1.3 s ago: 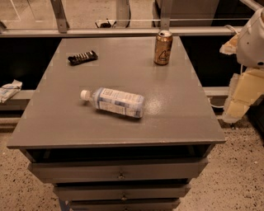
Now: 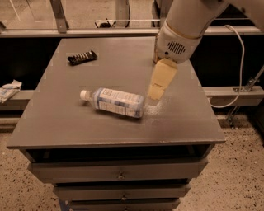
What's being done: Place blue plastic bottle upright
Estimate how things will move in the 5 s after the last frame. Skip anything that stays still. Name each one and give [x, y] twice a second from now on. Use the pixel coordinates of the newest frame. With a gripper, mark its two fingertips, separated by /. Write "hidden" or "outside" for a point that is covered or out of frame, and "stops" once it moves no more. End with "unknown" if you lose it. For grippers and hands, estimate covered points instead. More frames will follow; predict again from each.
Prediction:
clear plastic bottle with blue label: [114, 102] [114, 102] [114, 102] [114, 102] [114, 102] [114, 102] [114, 103] [113, 90] [113, 71] [111, 61] [109, 50]
robot gripper with yellow fingers: [152, 103]/[158, 53] [120, 106]/[132, 60] [100, 112]/[116, 68] [92, 114]/[107, 73] [86, 116]/[101, 75] [91, 116]/[105, 81] [98, 113]/[104, 91] [95, 98]/[102, 78] [94, 77]/[101, 58] [94, 65]/[100, 47] [93, 53]/[99, 35]

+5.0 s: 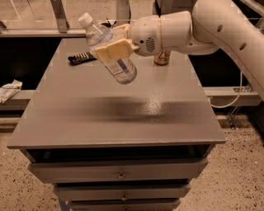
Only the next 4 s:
clear plastic bottle with blue label: [109, 50] [110, 56] [113, 62] [116, 67] [118, 73] [118, 76] stops
robot gripper with yellow fingers: [93, 53]/[99, 35] [97, 59]/[103, 42] [101, 66]/[106, 49] [104, 71]/[110, 54] [107, 77]/[112, 60] [108, 79]/[113, 63] [108, 82]/[114, 65] [117, 95]/[122, 60] [124, 100]/[129, 59]

